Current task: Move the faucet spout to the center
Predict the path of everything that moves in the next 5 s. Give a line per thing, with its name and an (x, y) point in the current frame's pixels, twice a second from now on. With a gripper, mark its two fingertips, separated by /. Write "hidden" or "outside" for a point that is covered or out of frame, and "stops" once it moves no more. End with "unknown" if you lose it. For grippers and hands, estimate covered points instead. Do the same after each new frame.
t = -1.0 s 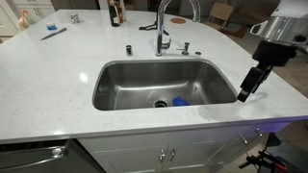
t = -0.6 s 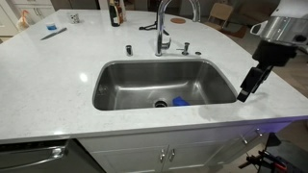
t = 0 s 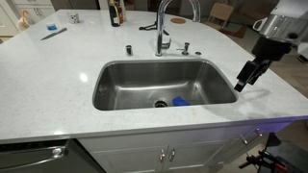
gripper: (248, 84)/(238, 90) (247, 68)/(233, 72) (251, 50)/(233, 53) (251, 38)/(233, 41) (248, 22)/(229, 26) (247, 8)/(229, 15) (233, 3)/(216, 11) outside/(210, 4) outside/(205, 7) outside/(201, 3) outside/(188, 2)

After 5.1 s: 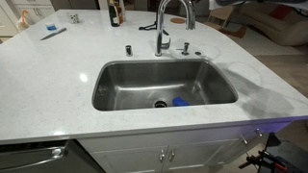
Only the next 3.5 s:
chrome faucet spout: (173, 16) (171, 17) (167, 18) (163, 19) stops
gripper: (196, 1)/(185, 4) (195, 8)/(184, 11) (187, 13)/(177, 14) (181, 16)/(171, 16) (172, 22)/(163, 23) (192, 22)/(182, 25) (231, 4)/(223, 7) outside/(236, 3)

